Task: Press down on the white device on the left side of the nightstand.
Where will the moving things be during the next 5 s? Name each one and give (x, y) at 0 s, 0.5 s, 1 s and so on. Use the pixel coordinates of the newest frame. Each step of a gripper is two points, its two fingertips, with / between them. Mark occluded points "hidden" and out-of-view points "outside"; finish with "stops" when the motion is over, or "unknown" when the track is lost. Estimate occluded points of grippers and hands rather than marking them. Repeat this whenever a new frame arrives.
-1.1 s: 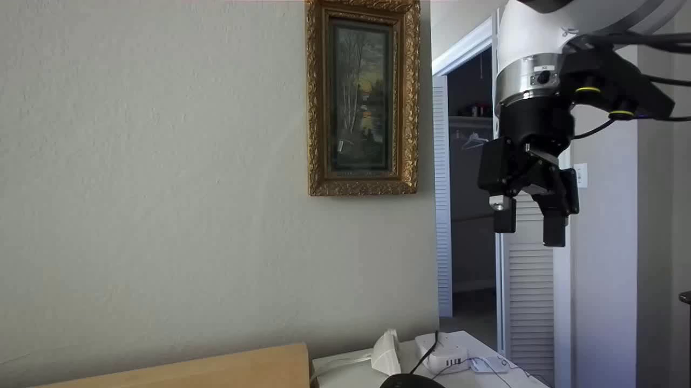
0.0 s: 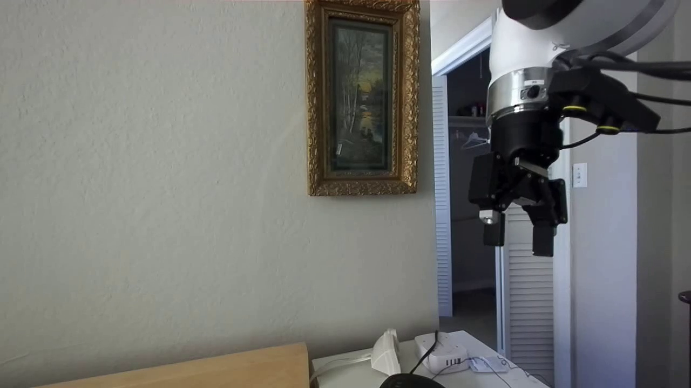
gripper: (543, 255)/(497, 246) (498, 288)/(452, 290) (474, 306)/(428, 312) (461, 327)/(417, 335) (443, 338)/(401, 345) (440, 336)/(399, 344) (432, 339)/(392, 346) (416, 343)/(378, 348) stops

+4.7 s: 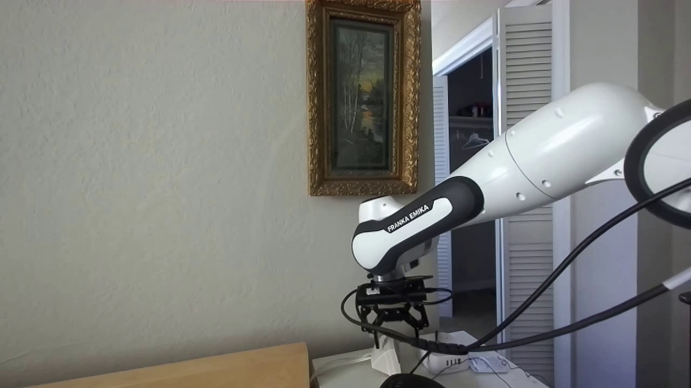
gripper: (418, 343)/(381, 346) (416, 348)/(378, 347) (416, 354)/(378, 350) (411, 358)/(378, 354) (407, 358)/(374, 353) (405, 357)/(374, 352) (399, 357)/(378, 353) (396, 354)/(377, 351) (404, 343)/(368, 342) (403, 316)/(368, 321) (405, 287)/(371, 295)

